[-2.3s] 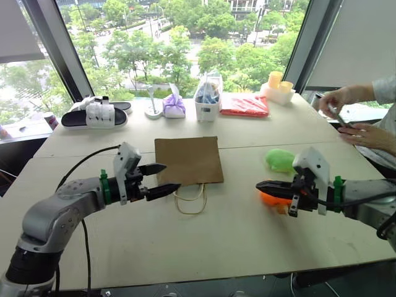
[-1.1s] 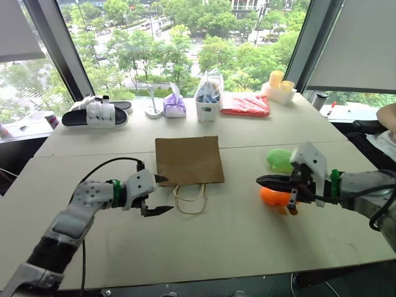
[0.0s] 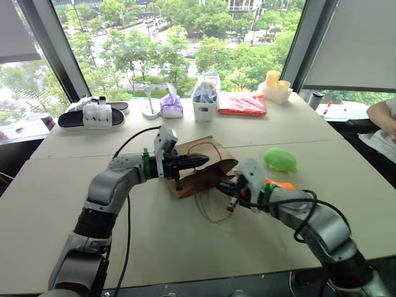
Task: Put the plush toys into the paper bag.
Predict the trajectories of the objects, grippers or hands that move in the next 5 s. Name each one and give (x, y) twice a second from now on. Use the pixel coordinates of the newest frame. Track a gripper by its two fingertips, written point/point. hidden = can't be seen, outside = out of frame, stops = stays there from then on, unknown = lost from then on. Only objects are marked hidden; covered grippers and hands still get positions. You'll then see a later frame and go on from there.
brown paper bag: (199, 168) (194, 171) (191, 176) stops
orange plush toy: (277, 193) (277, 193) (277, 193) (277, 194) (281, 192) (278, 178) (254, 166) (210, 173) (195, 175) (193, 177) (193, 179)
left gripper: (210, 159)/(209, 157) (199, 113)/(197, 112) (195, 119)/(194, 118) (202, 132)/(200, 130) (206, 137)/(205, 136) (205, 137)/(204, 135) (204, 135)/(203, 133) (205, 130)/(203, 128) (201, 124)/(200, 123) (201, 125)/(200, 124) (202, 129)/(201, 127)
right gripper: (216, 186)/(218, 184) (208, 191)/(210, 189) (211, 187)/(213, 185) (240, 199)/(250, 187) (266, 203)/(281, 184) (265, 185)/(276, 172) (245, 169)/(254, 160) (209, 178)/(215, 167) (200, 185)/(204, 164) (220, 179)/(229, 160) (245, 170)/(262, 157)

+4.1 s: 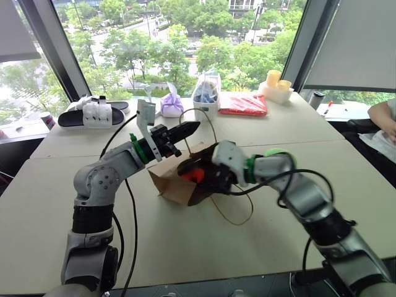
brown paper bag: (194, 173) (194, 175) (195, 177) (195, 178) (194, 177) (191, 171) (190, 166) (190, 166) (190, 166) (193, 163) (209, 161)
green plush toy: (282, 161) hidden hidden (278, 156) (247, 155) (211, 169) (206, 162) (209, 165) (210, 165) (210, 159) (212, 144)
left gripper: (200, 123)/(199, 121) (201, 126)/(200, 125) (202, 129)/(201, 128) (202, 130)/(201, 129) (201, 126)/(200, 125) (200, 124)/(199, 123) (198, 123)/(197, 122) (196, 121)/(194, 119) (194, 119)/(193, 118) (191, 117)/(189, 116) (187, 122)/(184, 121)
right gripper: (199, 186)/(203, 163) (225, 177)/(236, 160) (250, 168)/(269, 156) (267, 158)/(282, 151) (239, 158)/(247, 151) (203, 172)/(210, 164) (200, 173)/(210, 162) (214, 195)/(229, 178) (221, 209)/(235, 192) (228, 185)/(230, 183) (244, 142)/(246, 140)

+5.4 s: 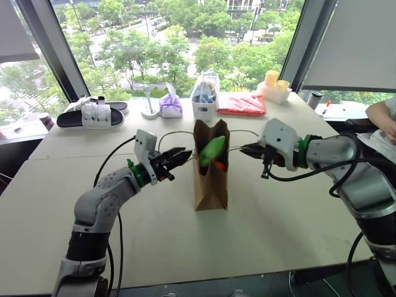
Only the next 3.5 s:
left gripper: (192, 151)/(186, 148) (194, 142)/(179, 133) (184, 179)/(170, 164) (203, 190)/(189, 172) (218, 189)/(204, 171) (218, 181)/(203, 169) (202, 173)/(201, 172) (190, 172)/(189, 171)
right gripper: (239, 150)/(242, 146) (241, 155)/(250, 124) (265, 152)/(279, 125) (249, 167)/(253, 161) (220, 165)/(221, 164) (210, 169)/(211, 167) (217, 171)/(218, 169) (250, 171)/(251, 169)

